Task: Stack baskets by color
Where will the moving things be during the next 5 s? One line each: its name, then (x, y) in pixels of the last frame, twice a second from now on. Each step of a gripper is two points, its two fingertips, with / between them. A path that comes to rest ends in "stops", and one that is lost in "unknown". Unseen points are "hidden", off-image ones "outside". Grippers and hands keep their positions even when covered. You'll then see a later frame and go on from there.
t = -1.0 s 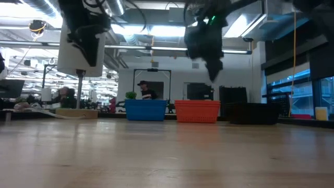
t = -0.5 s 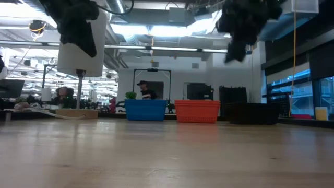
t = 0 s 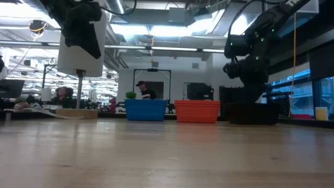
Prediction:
robot's left gripper: (100, 56)/(101, 55) (100, 56)/(101, 55) (100, 56)/(101, 55) (100, 56)/(101, 55) (100, 56)/(101, 55) (100, 56)/(101, 55) (100, 56)/(101, 55) (100, 56)/(101, 55) (100, 56)/(101, 55) (94, 63)/(95, 62) (90, 56)/(91, 54)
robot's right gripper: (245, 103)/(246, 106) (248, 110)/(250, 111) (222, 96)/(223, 100) (216, 96)/(217, 99) (213, 95)/(215, 96) (190, 84)/(190, 87) (196, 107)/(195, 109) (193, 108)/(193, 109) (186, 105)/(186, 106) (199, 61)/(197, 67) (237, 23)/(233, 32)

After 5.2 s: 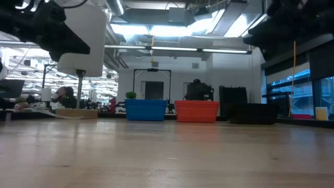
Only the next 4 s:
robot's left gripper: (91, 50)/(91, 48) (86, 40)/(84, 38) (85, 53)/(84, 50) stops
robot's right gripper: (247, 29)/(243, 37) (260, 36)/(254, 45) (259, 50)/(255, 58) (260, 74)/(257, 79) (260, 74)/(257, 79) (258, 60)/(255, 67) (261, 56)/(258, 63) (263, 47)/(259, 55) (263, 47)/(259, 55)

